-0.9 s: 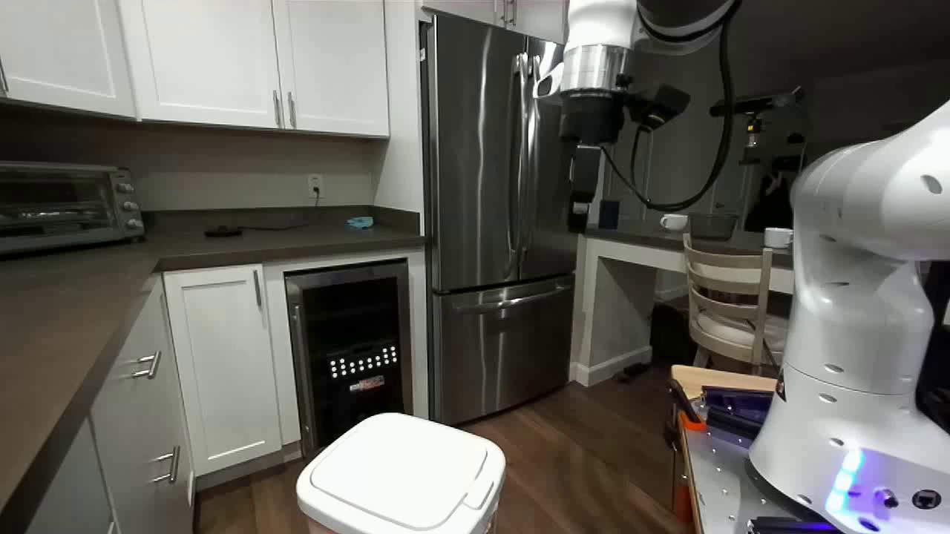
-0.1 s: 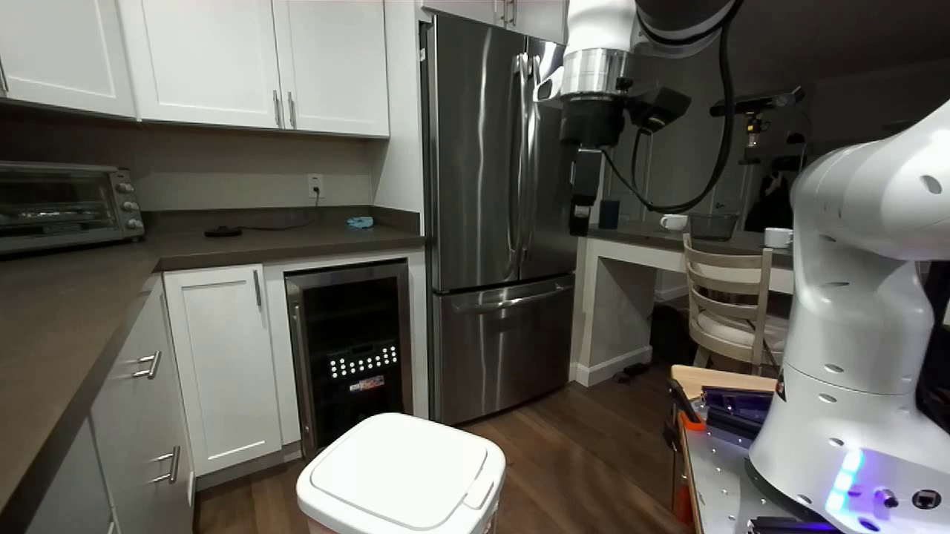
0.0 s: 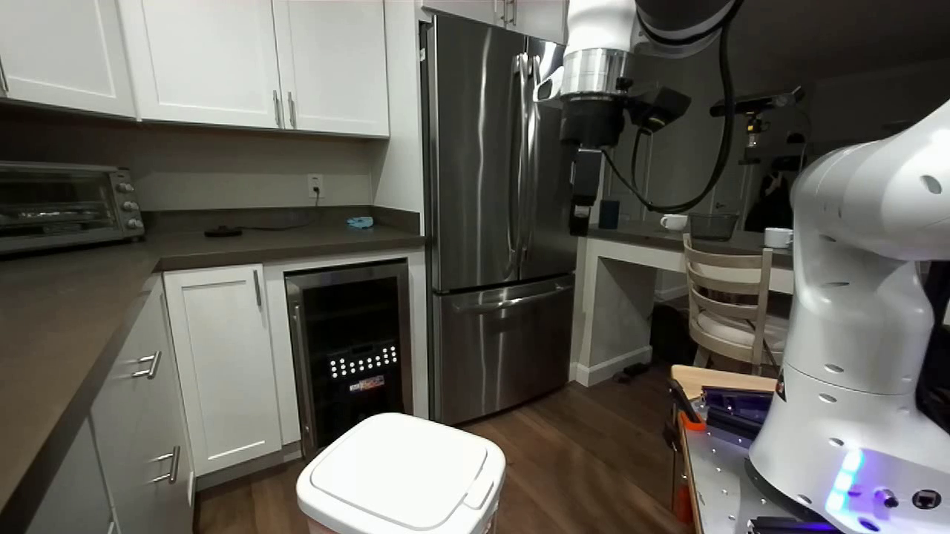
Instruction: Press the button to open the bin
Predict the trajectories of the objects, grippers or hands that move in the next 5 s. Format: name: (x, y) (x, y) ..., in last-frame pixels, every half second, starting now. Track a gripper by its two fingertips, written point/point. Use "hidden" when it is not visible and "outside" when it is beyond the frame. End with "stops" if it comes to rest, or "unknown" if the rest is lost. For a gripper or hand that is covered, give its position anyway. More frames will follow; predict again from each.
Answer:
gripper: (576, 229)/(578, 237) (563, 239)/(561, 247) (555, 254)/(552, 265) (519, 273)/(511, 288) (510, 336)/(502, 359) (520, 397)/(515, 428) (542, 436)/(540, 473) (528, 452)/(524, 489) (542, 482)/(536, 520) (538, 481)/(532, 520) (523, 468)/(518, 504)

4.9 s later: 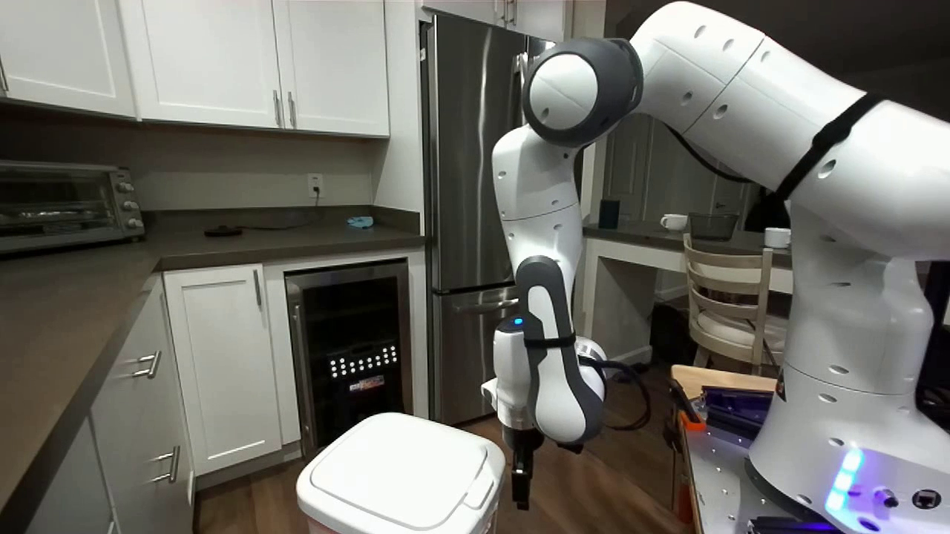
white bin lid: (398, 469) (398, 469) (398, 469) (398, 469) (398, 469) (398, 469) (398, 469) (398, 469) (398, 469) (395, 464) (355, 408)
gripper: (529, 468)/(524, 506) (509, 478)/(505, 500) (496, 491)/(495, 494) (495, 492)/(495, 493) (495, 489)/(495, 490) (488, 482)/(488, 483) (506, 501)/(506, 501) (494, 494)/(494, 495) (476, 480)/(476, 480) (491, 491)/(491, 492) (481, 486)/(481, 487)

